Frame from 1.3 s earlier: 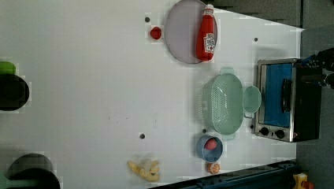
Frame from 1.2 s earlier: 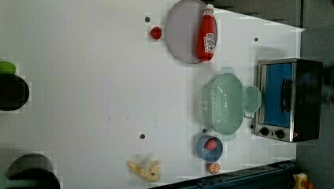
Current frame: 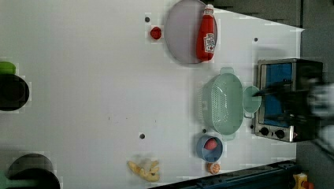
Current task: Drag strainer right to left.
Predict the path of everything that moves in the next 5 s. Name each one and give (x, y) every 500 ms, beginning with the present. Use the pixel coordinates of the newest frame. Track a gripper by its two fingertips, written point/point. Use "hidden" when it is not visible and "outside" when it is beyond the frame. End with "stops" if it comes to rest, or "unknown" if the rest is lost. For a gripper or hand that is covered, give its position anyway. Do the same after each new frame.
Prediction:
green oval strainer: (222, 103) (222, 103) (223, 103) (221, 103) (209, 102) (191, 104) (176, 107) (163, 110) (152, 110) (142, 110) (136, 112)
black robot gripper: (252, 96)/(262, 119) (218, 96)/(225, 117) (214, 96)/(217, 119) (209, 94)/(211, 118) (197, 92)/(199, 117) (177, 94)/(180, 119) (159, 97)/(163, 123) (142, 98)/(148, 126) (129, 98)/(134, 126) (129, 94)/(134, 122) (150, 84)/(159, 111)

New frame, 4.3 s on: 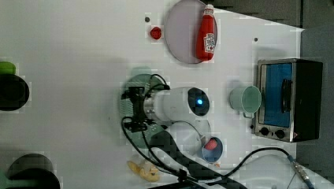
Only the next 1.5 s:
green oval strainer: (145, 110) (138, 111) (132, 113) (125, 115)
black robot gripper: (121, 98)/(125, 126) (142, 87)/(150, 115) (164, 77)/(175, 105) (185, 67)/(199, 94)

